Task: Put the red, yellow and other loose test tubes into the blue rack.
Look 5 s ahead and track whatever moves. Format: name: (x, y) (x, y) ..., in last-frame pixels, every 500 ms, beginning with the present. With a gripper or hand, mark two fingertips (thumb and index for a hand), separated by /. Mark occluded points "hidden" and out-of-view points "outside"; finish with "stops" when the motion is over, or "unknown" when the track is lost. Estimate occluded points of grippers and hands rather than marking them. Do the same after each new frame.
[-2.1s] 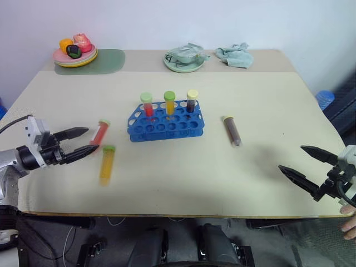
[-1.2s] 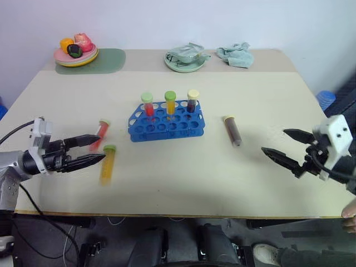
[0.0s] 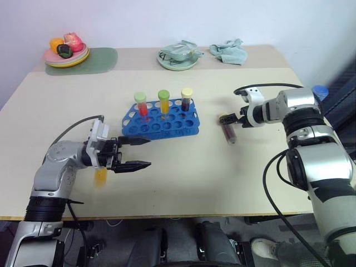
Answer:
dark brown test tube with cream cap: (228, 129) (226, 124) (214, 103) (197, 86) (186, 102) (186, 111) (188, 116) (193, 117) (195, 117) stops
yellow test tube with green cap: (102, 168) (100, 170) (100, 169) (99, 169) (99, 170) (98, 170) (99, 170) (104, 167) (104, 165) (103, 163) (110, 142)
left gripper: (151, 140)/(152, 164) (149, 144)/(151, 167) (145, 143)/(147, 166) (136, 140)/(140, 162) (128, 140)/(135, 161) (122, 134)/(130, 154) (110, 130)/(122, 144) (90, 143)/(109, 146) (101, 154)/(106, 156) (107, 150)/(110, 155) (115, 130)/(119, 134)
right gripper: (219, 121)/(221, 117) (217, 118)/(220, 113) (204, 97)/(211, 93) (188, 77)/(203, 72) (179, 94)/(193, 90) (179, 103)/(195, 95) (187, 118)/(205, 101) (217, 163)/(219, 131) (211, 171)/(207, 137) (208, 170)/(205, 137) (207, 167)/(206, 133)
human hand: outside (345, 194)/(351, 202) (336, 206)/(345, 213) (335, 205)/(341, 213) (333, 204)/(340, 212) (332, 203)/(339, 211) (332, 202)/(339, 210) outside outside outside outside

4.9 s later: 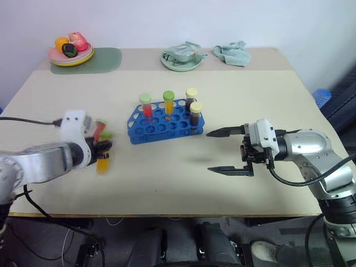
yellow test tube with green cap: (104, 153) (138, 108) (173, 108) (182, 111) (176, 110) (177, 121) stops
left gripper: (110, 142)/(112, 145) (136, 96)/(146, 101) (169, 98)/(180, 103) (179, 102)/(190, 106) (171, 100)/(182, 104) (173, 113)/(184, 118) (171, 109)/(190, 124) (105, 81)/(125, 86) (107, 107)/(113, 110) (148, 124)/(160, 133) (171, 120)/(185, 130)
right gripper: (207, 169)/(206, 135) (207, 160)/(211, 127) (215, 153)/(223, 120) (217, 149)/(228, 117) (217, 149)/(228, 117) (219, 151)/(231, 121) (228, 149)/(241, 119) (225, 148)/(237, 120) (217, 149)/(229, 122) (217, 152)/(229, 124) (222, 152)/(236, 125)

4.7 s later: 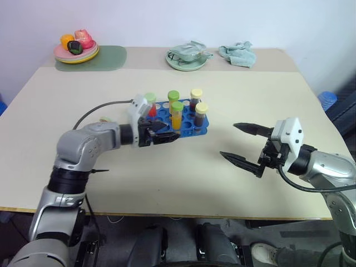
red test tube with pale green cap: (100, 134) hidden hidden hidden (98, 134) (98, 134) (98, 134) (101, 130) (117, 117) (145, 108) (161, 112)
left gripper: (167, 125)/(181, 135) (173, 117)/(187, 127) (181, 111)/(195, 120) (181, 104)/(194, 114) (143, 86)/(161, 92) (117, 86)/(134, 91) (111, 103)/(121, 110) (107, 111)/(113, 118) (119, 103)/(125, 106) (144, 95)/(154, 99) (159, 100)/(172, 106)
right gripper: (220, 152)/(233, 125) (224, 152)/(239, 125) (226, 152)/(243, 125) (226, 151)/(243, 125) (224, 152)/(240, 125) (221, 153)/(236, 126) (218, 153)/(233, 126) (218, 154)/(232, 127) (220, 153)/(234, 126) (225, 151)/(240, 125) (234, 152)/(252, 125)

